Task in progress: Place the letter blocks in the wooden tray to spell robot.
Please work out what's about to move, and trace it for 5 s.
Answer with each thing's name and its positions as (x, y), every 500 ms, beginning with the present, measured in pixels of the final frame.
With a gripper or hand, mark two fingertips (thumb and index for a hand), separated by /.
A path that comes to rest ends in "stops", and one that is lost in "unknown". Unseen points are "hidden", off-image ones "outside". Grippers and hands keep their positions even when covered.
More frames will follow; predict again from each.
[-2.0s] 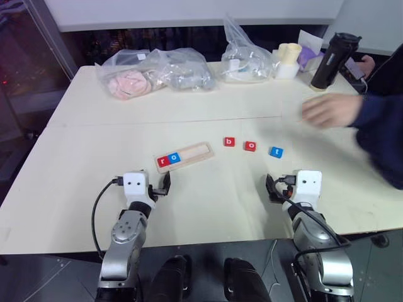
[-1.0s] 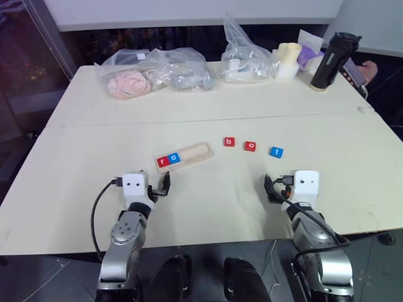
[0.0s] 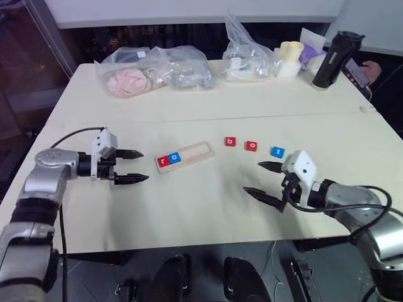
wooden tray: (185, 157) (185, 157) (185, 157) (186, 157) (188, 158) (198, 167) (214, 182) (222, 189) (222, 190) (220, 190) (218, 190)
red letter r block: (163, 162) (164, 161) (164, 160) (165, 161) (167, 162) (175, 169) (190, 180) (199, 188) (199, 189) (197, 189) (195, 189)
blue letter o block: (174, 158) (175, 157) (174, 157) (176, 158) (177, 159) (186, 167) (202, 180) (211, 188) (211, 188) (210, 188) (208, 188)
smartphone: (355, 74) (356, 75) (354, 78) (354, 79) (355, 81) (356, 83) (356, 84) (355, 84) (354, 84) (351, 83) (347, 81)
left gripper: (149, 177)/(144, 155) (158, 174)/(153, 153) (165, 173)/(159, 152) (168, 173)/(162, 153) (171, 173)/(165, 154) (179, 181)/(176, 161) (192, 194)/(192, 172) (201, 202)/(200, 179) (201, 203)/(200, 180) (198, 206)/(196, 180) (188, 192)/(183, 168)
right gripper: (242, 187)/(258, 164) (243, 191)/(256, 164) (241, 189)/(254, 162) (241, 189)/(255, 162) (241, 188)/(255, 162) (241, 187)/(256, 161) (241, 187)/(255, 161) (241, 188)/(256, 161) (240, 188)/(255, 161) (239, 189)/(254, 161) (235, 180)/(251, 157)
human hand on the right: (363, 63)/(347, 74) (360, 64)/(349, 74) (353, 66)/(348, 75) (356, 66)/(348, 77) (358, 67)/(349, 78) (359, 69)/(349, 80) (358, 70)/(349, 81) (357, 70)/(349, 81) (356, 70)/(348, 81) (353, 69)/(345, 80) (349, 68)/(341, 78)

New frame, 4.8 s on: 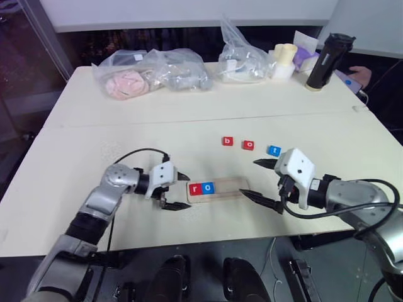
red letter b block: (227, 141) (227, 141) (226, 141) hidden hidden hidden hidden (277, 181) stops
smartphone: (347, 81) (346, 81) (346, 80) (344, 78) (341, 78) (338, 78) (341, 77) (343, 75) (346, 74) stops
left gripper: (191, 206)/(190, 179) (183, 173)/(172, 151) (175, 139)/(155, 123) (173, 136)/(151, 121) (173, 136)/(150, 121) (173, 133)/(149, 119) (176, 162)/(160, 141) (177, 194)/(169, 165) (176, 200)/(172, 169) (178, 197)/(174, 166) (178, 196)/(174, 165)
right gripper: (239, 189)/(253, 162) (228, 167)/(248, 151) (218, 144)/(243, 140) (211, 139)/(238, 138) (212, 140)/(234, 138) (219, 141)/(232, 140) (250, 165)/(264, 163) (270, 181)/(286, 179) (266, 186)/(282, 172) (275, 195)/(281, 170) (281, 194)/(280, 173)
human hand on the right: (349, 68)/(341, 78) (349, 67)/(341, 77) (348, 67)/(340, 77) (345, 65)/(338, 75) (342, 64)/(335, 74) (339, 65)/(332, 75) (343, 68)/(335, 74) (346, 70)/(337, 73) (349, 69)/(340, 73) stops

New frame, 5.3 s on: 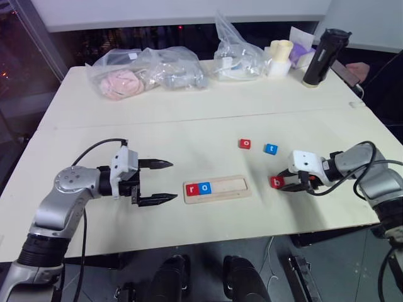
red letter b block: (277, 182) (254, 182) (226, 183) (223, 185) (221, 186) (220, 185) (220, 185) (219, 187) (217, 187) (215, 186) (213, 186)
left gripper: (178, 195)/(173, 164) (177, 192)/(172, 162) (176, 189)/(171, 159) (176, 189)/(171, 159) (177, 189)/(171, 159) (178, 189)/(172, 158) (179, 187)/(173, 157) (179, 187)/(173, 157) (180, 187)/(174, 157) stops
right gripper: (278, 189)/(277, 175) (255, 189)/(254, 175) (227, 190)/(226, 176) (225, 191)/(223, 177) (223, 189)/(221, 174) (222, 176)/(222, 155) (221, 171)/(222, 145) (220, 172)/(222, 146) (226, 152)/(238, 135) (233, 140)/(256, 137) (238, 149)/(258, 147)
human hand on the right: (346, 65)/(339, 72) (350, 66)/(342, 73) (354, 67)/(345, 74) (353, 66)/(345, 74) (352, 66)/(344, 74) (352, 67)/(344, 74) (352, 68)/(344, 74) (351, 68)/(344, 74) (350, 66)/(343, 74) (345, 66)/(339, 72) (342, 66)/(334, 71)

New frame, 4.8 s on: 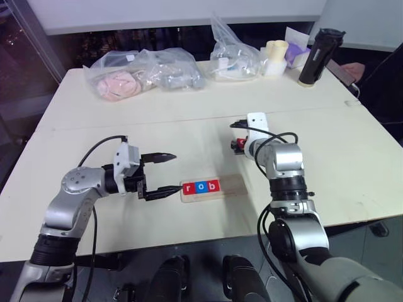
red letter o block: (242, 143) (255, 155) (268, 167) (278, 177) (274, 186) (274, 185) (275, 183) (251, 177) (235, 182) (231, 185) (232, 188)
smartphone: (340, 72) (340, 73) (339, 74) (340, 74) (344, 75) (344, 75) (347, 76) stops
right gripper: (233, 145)/(253, 143) (246, 156)/(265, 154) (259, 168)/(276, 166) (268, 177)/(287, 176) (263, 178)/(281, 161) (270, 193)/(277, 168) (272, 191)/(275, 175) (248, 184)/(249, 170) (232, 189)/(233, 175) (229, 192)/(229, 177) (229, 198)/(227, 172)
human hand on the right: (341, 65)/(334, 70) (342, 66)/(334, 71) (343, 67)/(333, 72) (346, 67)/(334, 72) (348, 68)/(338, 74) (348, 69)/(339, 74) (351, 71)/(342, 75) stops

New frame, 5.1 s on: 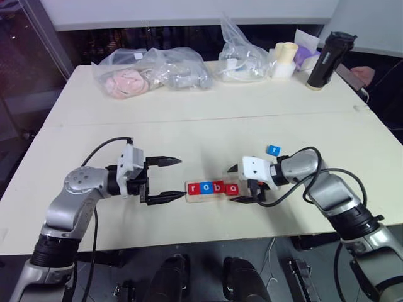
red letter r block: (194, 189) (194, 190) (193, 191) (193, 191) (192, 190) (190, 185) (190, 185) stops
red letter o block: (232, 189) (231, 185) (230, 182) (229, 182) (227, 184) (227, 187) (226, 187) stops
blue letter t block: (273, 150) (273, 150) (273, 150) hidden (273, 150) (273, 150) (273, 150) (271, 149) (270, 148) (279, 169) (270, 181)
smartphone: (349, 77) (349, 77) (349, 77) (348, 77) (349, 77) (348, 77) (348, 77) (345, 76) stops
left gripper: (187, 193)/(182, 161) (188, 193)/(183, 161) (188, 192)/(184, 161) (190, 191)/(185, 159) (190, 191)/(185, 159) (191, 190)/(186, 159) (191, 190)/(187, 158) (191, 188)/(187, 156) stops
right gripper: (229, 199)/(227, 171) (229, 194)/(227, 166) (232, 189)/(231, 162) (236, 182)/(236, 155) (234, 187)/(234, 160) (234, 186)/(234, 159) (254, 141)/(271, 128) (258, 149)/(281, 144) (265, 149)/(278, 149) (273, 171)/(286, 170) (261, 182)/(284, 176)
human hand on the right: (351, 69)/(344, 75) (352, 70)/(344, 75) (351, 70)/(344, 75) (351, 71)/(343, 75) (351, 70)/(343, 75) (350, 69)/(343, 75) (349, 68)/(342, 75) (347, 67)/(339, 74) (343, 67)/(334, 74) stops

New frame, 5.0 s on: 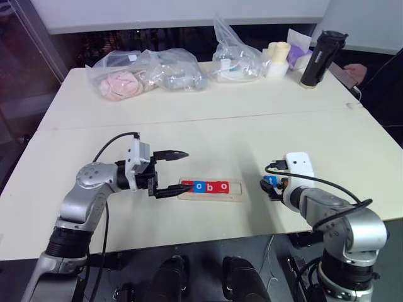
blue letter t block: (270, 181) (272, 182) (273, 182) (275, 181) (255, 184) (244, 187) (242, 187) stops
smartphone: (342, 75) (344, 75) (346, 76) stops
right gripper: (261, 182)/(284, 176) (268, 188)/(280, 164) (268, 193)/(275, 169) (271, 187)/(274, 174) (251, 191)/(252, 177) (240, 194)/(241, 180) (237, 194)/(239, 180) (233, 194)/(236, 177) (232, 194)/(236, 167) (227, 183)/(233, 158) (230, 184)/(236, 159)
human hand on the right: (344, 67)/(336, 74) (346, 67)/(339, 74) (348, 67)/(341, 74) (352, 69)/(344, 75) (355, 74)/(345, 75) (352, 70)/(344, 75) (353, 72)/(344, 75) (350, 69)/(344, 75) stops

